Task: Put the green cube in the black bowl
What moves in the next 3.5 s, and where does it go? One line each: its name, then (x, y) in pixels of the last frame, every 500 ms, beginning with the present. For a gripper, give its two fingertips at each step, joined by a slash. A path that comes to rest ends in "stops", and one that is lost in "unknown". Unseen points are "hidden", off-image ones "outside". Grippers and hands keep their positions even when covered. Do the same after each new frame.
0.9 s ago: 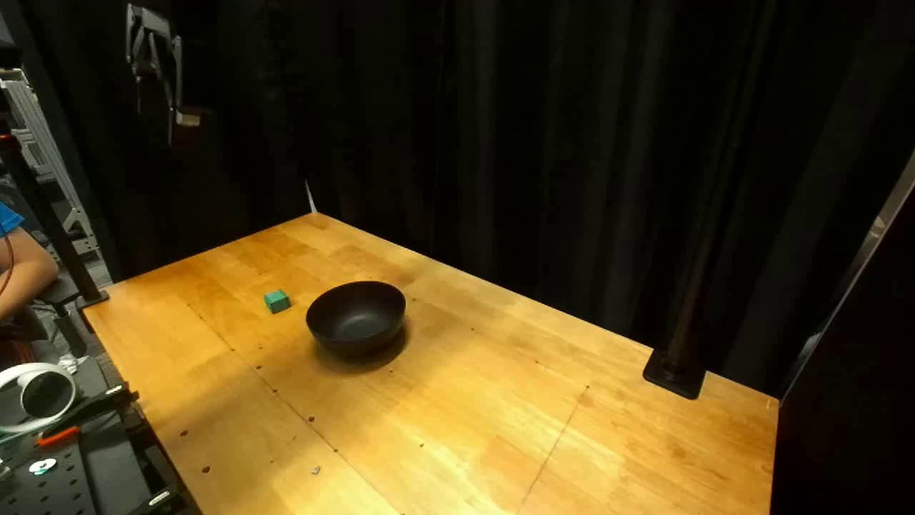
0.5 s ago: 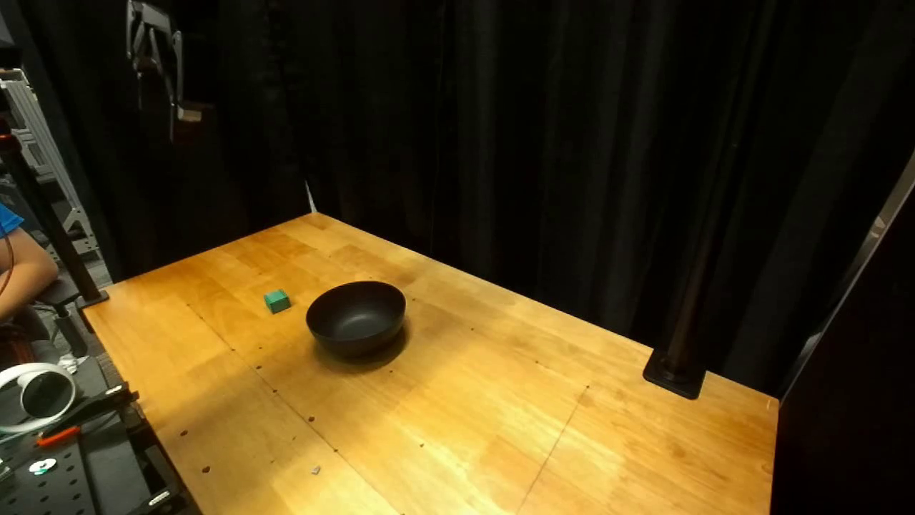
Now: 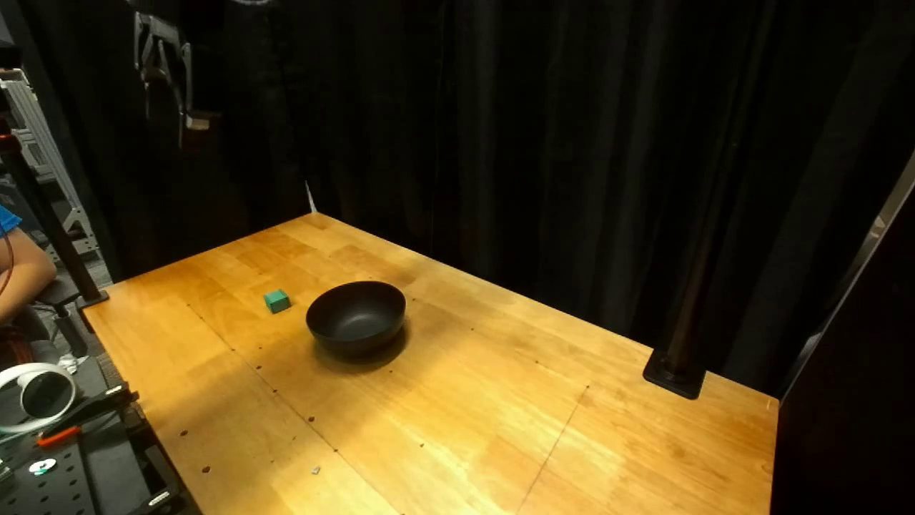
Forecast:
green cube: (277, 302) (277, 302) (277, 302) (277, 302) (277, 302) (277, 302) (274, 294) (300, 260)
gripper: (193, 150)/(162, 123) (236, 201)/(200, 183) (255, 254)/(220, 239) (283, 287)/(251, 272) (291, 310)/(261, 296) (287, 313)/(260, 299) (284, 306)/(269, 299) (306, 264)/(291, 258)

